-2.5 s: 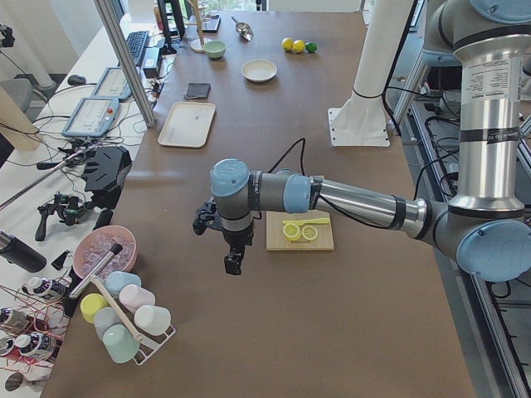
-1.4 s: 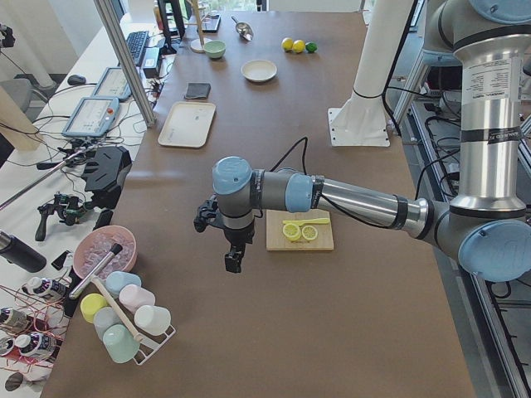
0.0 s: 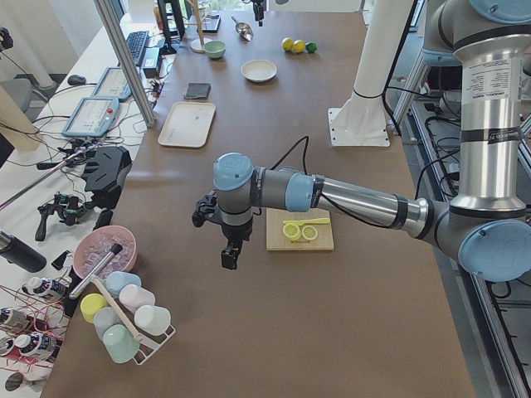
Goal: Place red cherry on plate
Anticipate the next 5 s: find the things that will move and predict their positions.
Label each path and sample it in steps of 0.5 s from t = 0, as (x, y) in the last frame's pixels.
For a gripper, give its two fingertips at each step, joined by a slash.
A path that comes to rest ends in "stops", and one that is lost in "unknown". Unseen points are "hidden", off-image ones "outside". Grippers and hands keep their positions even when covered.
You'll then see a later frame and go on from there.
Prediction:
cream round plate: (259, 70) (259, 70) (259, 70) (259, 71) (260, 71) (260, 72) (266, 86) (273, 104) (278, 118) (278, 120) (279, 123)
robot's left gripper: (233, 267)/(245, 241) (232, 269)/(245, 244) (231, 265)/(242, 239) (230, 261)/(242, 235) (229, 261)/(241, 235) (228, 260)/(239, 234) (235, 239)/(239, 214) (257, 211)/(256, 190) (281, 200)/(277, 182) (290, 199)/(286, 184) (291, 202)/(289, 192)
robot's right gripper: (262, 27)/(259, 22) (261, 45)/(258, 41) (260, 58)/(259, 55) (260, 60)/(259, 57) (261, 63)/(261, 61) (261, 63)/(261, 62) (260, 71)/(260, 71) (273, 96)/(273, 96) (280, 109)/(280, 109) (279, 114)/(279, 111) (277, 113)/(278, 108)

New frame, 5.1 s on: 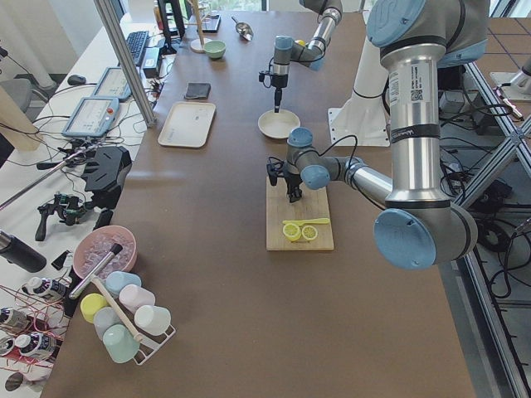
pair of dark red cherries: (295, 195) hidden hidden hidden hidden hidden hidden (280, 131) stops
robot's left gripper: (292, 203)/(289, 194) (292, 195)/(291, 191) (282, 157)/(281, 153) (274, 129)/(273, 127) (277, 124)/(276, 122) (279, 123)/(276, 115) (269, 137)/(265, 122) (251, 163)/(256, 147) (230, 230)/(245, 210) (235, 260)/(250, 235) (235, 258)/(250, 233)
robot's right gripper: (277, 113)/(277, 107) (274, 110)/(276, 105) (262, 84)/(265, 80) (258, 52)/(260, 50) (265, 40)/(265, 36) (268, 37)/(267, 33) (267, 35)/(266, 31) (266, 26)/(265, 22) (266, 21)/(264, 17) (268, 19)/(266, 15) (268, 16)/(267, 12)

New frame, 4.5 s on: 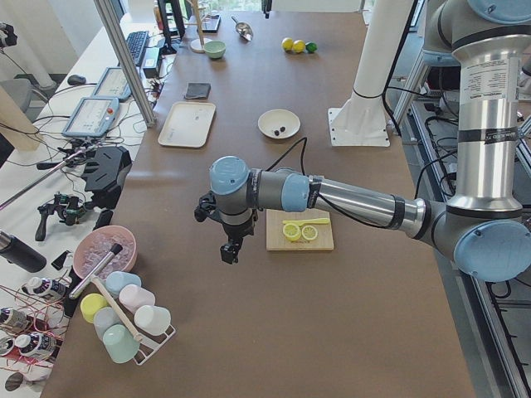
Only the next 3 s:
robot's left gripper: (235, 260)/(250, 235) (235, 257)/(250, 232) (228, 252)/(243, 227) (227, 255)/(241, 230) (227, 264)/(241, 238) (226, 264)/(240, 239) (223, 255)/(238, 231)
robot's right gripper: (268, 19)/(266, 15) (268, 16)/(267, 12) (269, 18)/(267, 13) (269, 17)/(267, 12) (267, 12)/(265, 7) (267, 8)/(266, 2) (270, 7)/(269, 1)

